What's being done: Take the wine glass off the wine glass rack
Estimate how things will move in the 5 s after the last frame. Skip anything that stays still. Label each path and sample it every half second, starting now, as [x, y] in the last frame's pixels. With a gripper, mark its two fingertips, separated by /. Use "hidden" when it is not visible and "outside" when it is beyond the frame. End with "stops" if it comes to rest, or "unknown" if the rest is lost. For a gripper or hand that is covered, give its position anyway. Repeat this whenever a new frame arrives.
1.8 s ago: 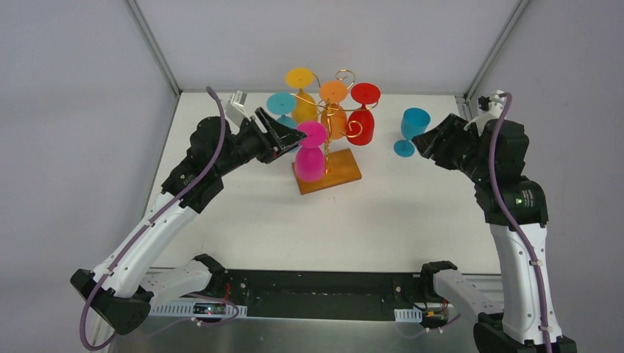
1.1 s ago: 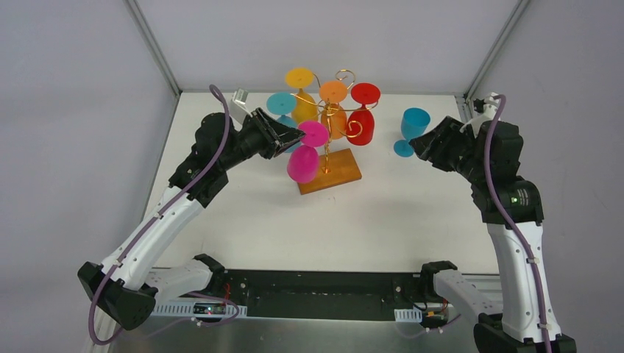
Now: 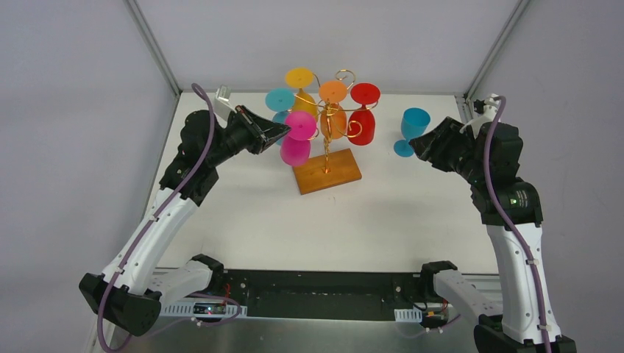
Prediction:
pink wine glass: [297, 140] [305, 135] [314, 128] [321, 135] [319, 145] [311, 164] [306, 181] [302, 195] [296, 202] [292, 202] [289, 201]
robot's left gripper: [289, 126]/[289, 126] [298, 117]/[298, 117] [305, 109]/[305, 109] [315, 116]/[315, 116] [314, 124]/[314, 124] [300, 153]/[300, 153] [295, 178]/[295, 178] [291, 198]/[291, 198] [286, 213]/[286, 213] [282, 218]/[282, 218] [279, 222]/[279, 222]
robot's right gripper: [412, 141]/[425, 146] [412, 141]/[425, 146] [411, 141]/[424, 146] [411, 141]/[423, 146] [405, 145]/[418, 150] [381, 160]/[388, 166] [373, 175]/[375, 181] [334, 199]/[339, 205] [317, 198]/[322, 207] [295, 209]/[301, 218] [276, 211]/[282, 219]

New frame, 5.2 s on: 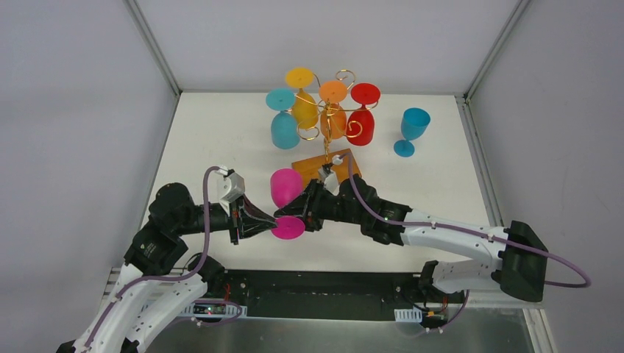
pink wine glass: [288, 200] [286, 196] [299, 202] [313, 209] [321, 216] [321, 220] [314, 222] [308, 225] [304, 225] [303, 224] [301, 216]
robot's left gripper: [279, 223]/[279, 223] [279, 222]/[279, 223] [274, 213]/[279, 234] [272, 212]/[281, 233] [270, 209]/[281, 218] [274, 213]/[284, 211] [276, 217]/[285, 213] [279, 220]/[285, 217] [283, 221]/[283, 221] [283, 222]/[283, 222] [280, 212]/[280, 212]
robot's right gripper: [274, 214]/[278, 219] [275, 215]/[276, 217] [284, 217]/[285, 219] [310, 235]/[311, 235] [331, 240]/[332, 239] [337, 239]/[338, 236] [331, 239]/[332, 236] [324, 238]/[324, 235] [322, 236]/[322, 233] [320, 236]/[322, 223] [334, 221]/[346, 200]

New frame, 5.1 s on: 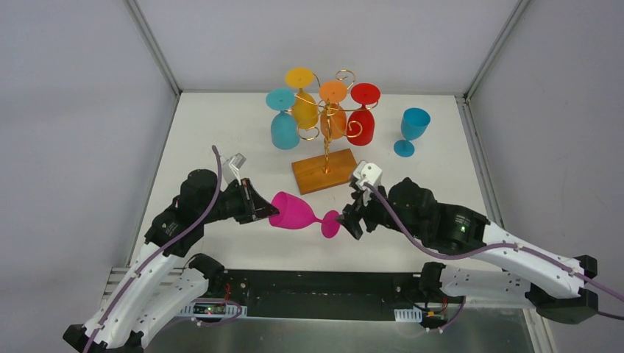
pink wine glass: [300, 214] [276, 187] [259, 167] [243, 148] [237, 138] [233, 133] stops
robot's left gripper: [279, 209]/[279, 209] [256, 185]/[256, 185] [233, 160]/[233, 160] [224, 145]/[224, 145] [218, 133]/[218, 133] [218, 130]/[218, 130] [212, 132]/[222, 127] [207, 128]/[222, 122] [205, 127]/[221, 120] [223, 130]/[237, 120] [244, 121]/[252, 105]
robot's right gripper: [336, 216]/[351, 195] [369, 174]/[392, 172] [375, 179]/[405, 181] [382, 184]/[412, 189] [382, 190]/[410, 193] [381, 190]/[410, 193] [381, 191]/[409, 194] [380, 192]/[408, 195] [380, 193]/[408, 197] stops

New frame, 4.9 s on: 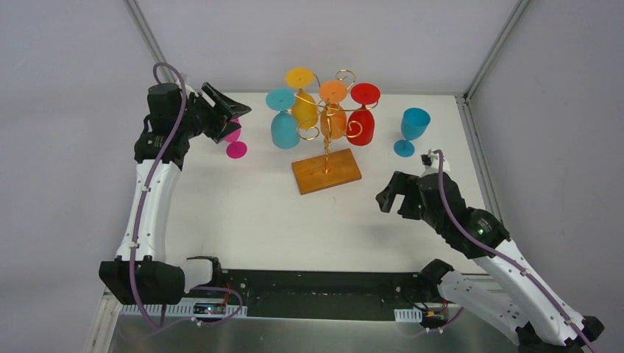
light blue wine glass: [284, 120] [284, 120] [284, 120] [283, 121] [283, 123] [289, 120] [297, 115] [298, 122] [295, 130] [289, 145] [287, 179]
robot's left gripper: [240, 122]/[249, 107] [257, 109]/[261, 92] [268, 103]/[270, 94] [270, 97]/[271, 94] [272, 95]/[272, 95] [272, 87]/[272, 87] [287, 86]/[287, 86] [288, 89]/[288, 89] [286, 103]/[286, 103] [279, 121]/[279, 121] [281, 163]/[281, 163]
robot's right gripper: [378, 196]/[407, 201] [380, 195]/[407, 200] [380, 197]/[407, 201] [379, 198]/[406, 202] [379, 198]/[406, 202] [378, 198]/[405, 202] [378, 198]/[405, 202] [378, 199]/[406, 202] [377, 199]/[405, 203] [372, 198]/[398, 202] [354, 200]/[375, 206]

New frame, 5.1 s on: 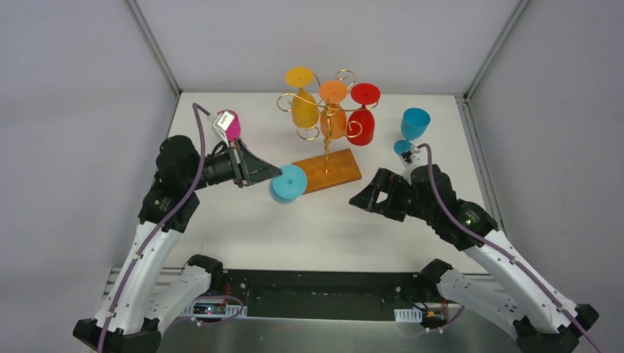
light blue wine glass: [288, 184] [297, 202] [306, 219] [308, 215] [308, 210] [309, 210] [307, 207] [315, 210] [332, 215] [340, 220] [338, 225]
robot's left gripper: [282, 169]/[282, 169] [297, 206]/[297, 206] [312, 222]/[312, 222] [314, 224]/[314, 224] [313, 221]/[313, 221] [314, 227]/[314, 227] [313, 224]/[314, 232] [307, 222]/[312, 244] [303, 220]/[312, 241] [289, 208]/[306, 219] [281, 209]/[297, 206]
robot's right gripper: [351, 200]/[372, 207] [337, 204]/[352, 215] [329, 208]/[340, 224] [314, 207]/[322, 224] [303, 215]/[309, 227] [300, 224]/[302, 228] [300, 226]/[301, 227] [308, 231]/[308, 232] [334, 239]/[335, 239] [347, 242]/[347, 242] [350, 248]/[351, 248]

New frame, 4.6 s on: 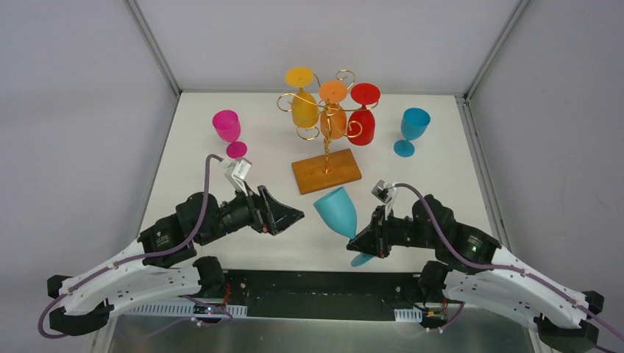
light blue wine glass: [342, 221] [336, 227] [331, 229] [326, 227] [322, 227] [319, 228] [306, 223] [295, 214] [275, 191] [253, 181] [238, 172]
robot's left gripper: [286, 206]/[303, 213] [282, 210]/[297, 206] [289, 216]/[304, 210] [297, 221]/[303, 218] [299, 222]/[299, 222] [297, 222]/[297, 222] [281, 219]/[281, 219] [272, 208]/[272, 208] [253, 186]/[253, 186] [232, 175]/[232, 175] [216, 162]/[216, 162]
robot's right gripper: [348, 245]/[348, 244] [350, 248]/[350, 247] [347, 248]/[347, 247] [342, 243]/[342, 242] [339, 242]/[339, 241] [338, 245]/[340, 233] [344, 237]/[349, 218] [350, 202]/[369, 187] [355, 192]/[378, 182] [368, 180]/[392, 177] [370, 182]/[393, 179]

